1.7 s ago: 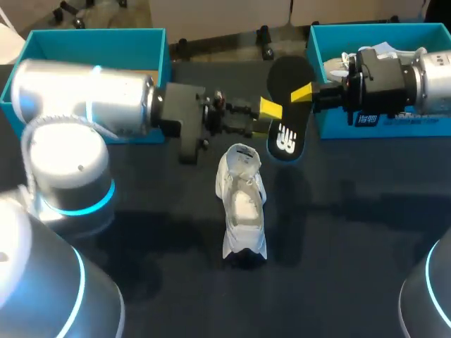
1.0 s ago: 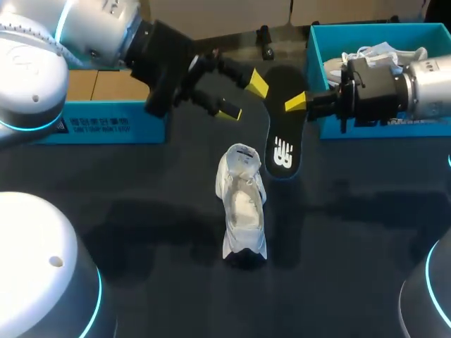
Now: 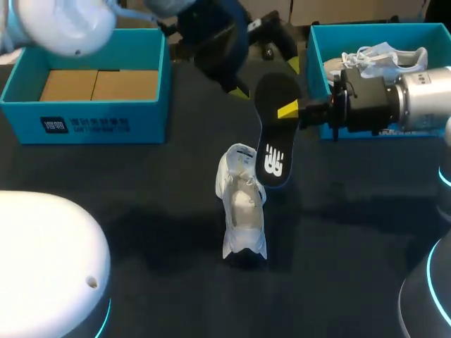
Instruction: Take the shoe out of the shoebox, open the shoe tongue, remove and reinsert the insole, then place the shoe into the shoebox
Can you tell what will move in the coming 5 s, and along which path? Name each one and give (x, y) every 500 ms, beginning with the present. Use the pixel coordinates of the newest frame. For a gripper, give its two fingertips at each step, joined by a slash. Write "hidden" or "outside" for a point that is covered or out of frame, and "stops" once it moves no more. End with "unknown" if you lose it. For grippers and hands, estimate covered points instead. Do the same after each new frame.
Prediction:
black insole with white logo: (276, 128) (277, 129) (280, 130) (280, 130) (280, 130) (282, 128) (292, 119) (299, 115) (301, 116) (288, 112) (275, 108)
robot's left gripper: (295, 70)/(251, 93) (302, 85)/(252, 96) (305, 87)/(254, 92) (312, 83)/(260, 89) (311, 82)/(259, 89) (312, 77)/(260, 86) (300, 57)/(249, 73) (267, 52)/(224, 81) (248, 59)/(217, 97) (241, 69)/(217, 108) (238, 63)/(226, 106)
robot's right gripper: (278, 117)/(278, 118) (278, 118)/(278, 120) (282, 118)/(282, 119) (282, 118)/(283, 119) (283, 118)/(283, 119) (284, 117)/(284, 118) (295, 107)/(295, 109) (302, 102)/(302, 104) (304, 104)/(304, 105) (297, 98)/(297, 99) (281, 90)/(282, 92)

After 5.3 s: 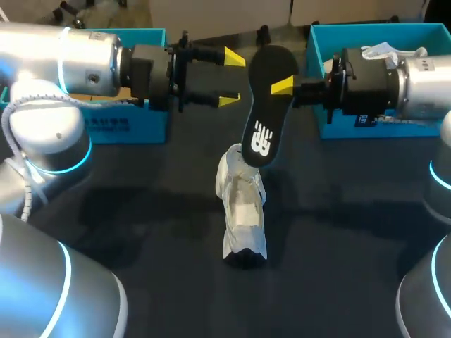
black insole with white logo: (268, 105) (262, 107) (261, 108) (262, 115) (261, 121) (254, 126) (246, 130) (238, 134) (234, 136) (232, 138) (221, 152)
robot's left gripper: (244, 65)/(239, 95) (256, 71)/(254, 88) (263, 81)/(263, 86) (269, 89)/(268, 92) (263, 100)/(263, 102) (258, 101)/(257, 104) (256, 110)/(256, 113) (244, 118)/(243, 121) (241, 120)/(240, 123) (241, 120)/(240, 123) (232, 138)/(232, 141)
robot's right gripper: (272, 92)/(272, 93) (265, 93)/(265, 95) (265, 94)/(265, 96) (271, 92)/(273, 103) (286, 105)/(300, 118) (296, 107)/(310, 118) (300, 122)/(314, 121) (311, 152)/(319, 131) (304, 148)/(316, 128) (304, 146)/(315, 126) (308, 178)/(317, 148)

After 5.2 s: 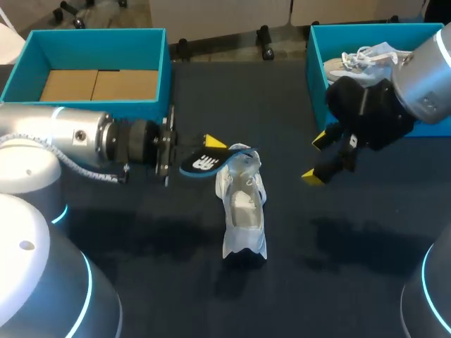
black insole with white logo: (214, 161) (204, 189) (214, 200) (223, 206) (227, 206) (231, 207) (239, 212) (240, 214) (243, 213) (245, 211) (245, 210)
robot's left gripper: (226, 150)/(226, 153) (218, 180)/(218, 183) (222, 191)/(222, 194) (228, 198)/(229, 201) (231, 198)/(231, 201) (235, 201)/(235, 204) (241, 205)/(241, 208) (240, 206)/(241, 208) (242, 207)/(242, 209) (241, 205)/(241, 208) (242, 197)/(243, 208)
robot's right gripper: (307, 180)/(316, 149) (310, 183)/(318, 150) (314, 203)/(316, 167) (302, 202)/(299, 167) (281, 200)/(278, 165) (279, 205)/(275, 168) stops

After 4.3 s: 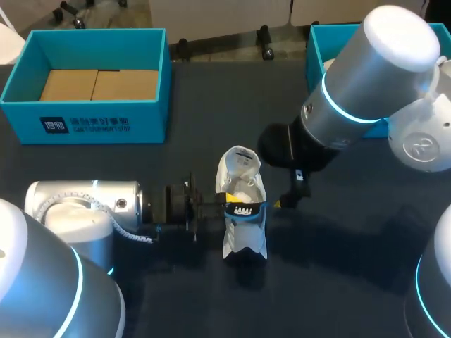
black insole with white logo: (245, 211) (245, 210) (245, 209) (245, 208) (245, 207) (245, 205) (245, 203) (246, 199) (245, 197) stops
robot's left gripper: (242, 204)/(242, 206) (240, 204)/(240, 206) (243, 196)/(244, 212) (241, 207)/(241, 210) (243, 203)/(243, 206) (245, 193)/(245, 212) (244, 209)/(244, 212) (245, 204)/(245, 206) (250, 200)/(249, 215) (251, 209)/(250, 212) (256, 195)/(255, 210)

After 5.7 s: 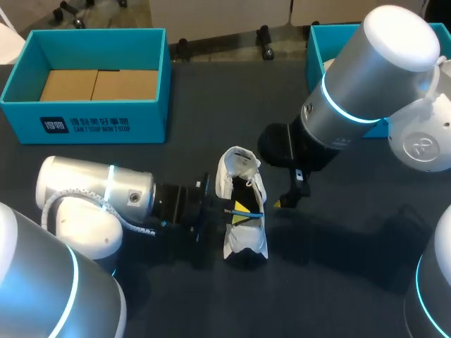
robot's left gripper: (248, 213)/(248, 216) (253, 201)/(252, 209) (248, 211)/(248, 216) (251, 208)/(250, 213) (251, 209)/(250, 218) (252, 211)/(251, 214) (247, 181)/(244, 212) (241, 174)/(237, 202) (235, 196)/(234, 197) (232, 205)/(231, 205) (233, 194)/(233, 195)
robot's right gripper: (279, 205)/(275, 168) (279, 205)/(275, 168) (279, 205)/(275, 168) (279, 205)/(275, 168) (279, 205)/(275, 168) (279, 205)/(275, 168) (279, 205)/(275, 168) (279, 205)/(275, 168) (279, 205)/(275, 168) (286, 201)/(282, 164) (321, 193)/(316, 157)

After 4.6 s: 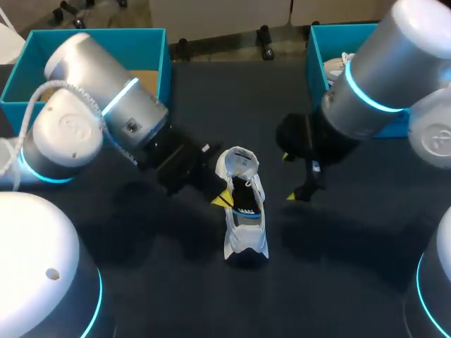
robot's left gripper: (232, 204)/(231, 205) (234, 194)/(233, 194) (235, 192)/(234, 193) (236, 192)/(235, 193) (235, 193)/(235, 193) (236, 198)/(235, 198) (243, 208)/(242, 208) (247, 214)/(246, 214) (249, 226)/(248, 226) (253, 213)/(253, 213) (250, 227)/(250, 227)
robot's right gripper: (292, 199)/(289, 163) (325, 190)/(319, 153) (345, 177)/(336, 139) (359, 163)/(351, 126) stops

